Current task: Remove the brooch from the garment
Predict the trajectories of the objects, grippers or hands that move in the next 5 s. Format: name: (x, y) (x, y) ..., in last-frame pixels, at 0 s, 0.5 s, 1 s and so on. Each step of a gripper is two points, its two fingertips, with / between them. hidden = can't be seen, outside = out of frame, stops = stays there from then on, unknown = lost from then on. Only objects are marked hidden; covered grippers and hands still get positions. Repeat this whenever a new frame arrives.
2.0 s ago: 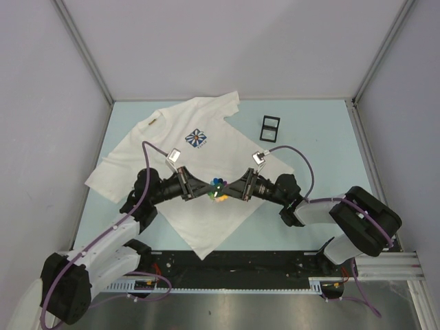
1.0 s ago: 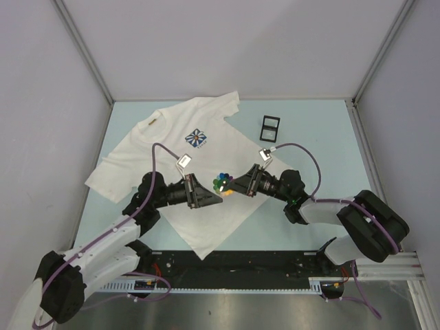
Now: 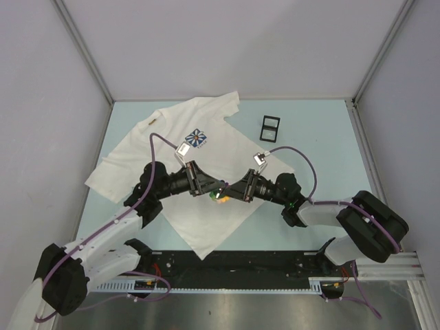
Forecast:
robot's left gripper: (223, 184)/(224, 184) (213, 181)/(221, 184) (214, 188)/(225, 192) (220, 189)/(228, 192) (222, 189)/(228, 191) (223, 189)/(227, 191) (223, 190)/(227, 191) (225, 190)/(227, 191) (227, 191)/(229, 192) (228, 191)/(231, 192) (218, 188)/(225, 193)

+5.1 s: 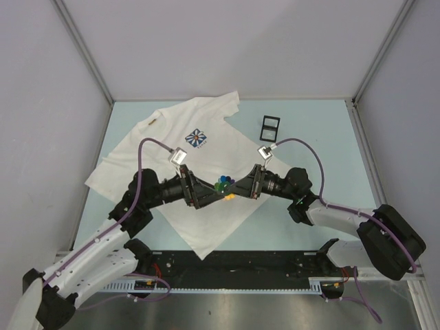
robot's left gripper: (217, 188)/(223, 193) (220, 194)/(225, 197) (220, 191)/(224, 193) (219, 189)/(223, 191) (220, 190)/(223, 191) (221, 191)/(223, 191) (222, 191)/(223, 192) (223, 193)/(224, 194) (223, 196)/(226, 196) (218, 192)/(223, 195) (220, 190)/(220, 190)

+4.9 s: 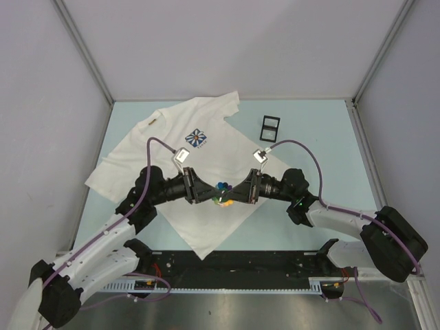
multicoloured flower brooch: (223, 194) (223, 194) (223, 193) hidden hidden hidden hidden hidden hidden hidden (268, 133)
robot's left gripper: (219, 190)/(221, 191) (218, 189)/(218, 189) (218, 188)/(218, 188) (192, 171)/(206, 172) (187, 172)/(204, 174) stops
robot's right gripper: (223, 195)/(223, 195) (225, 195)/(226, 195) (228, 193)/(228, 193) (249, 160)/(249, 160) (274, 137)/(274, 137) (276, 131)/(276, 131) (276, 128)/(276, 128) (273, 129)/(274, 129) (265, 134)/(272, 129) (258, 140)/(270, 131) (268, 130)/(289, 125)

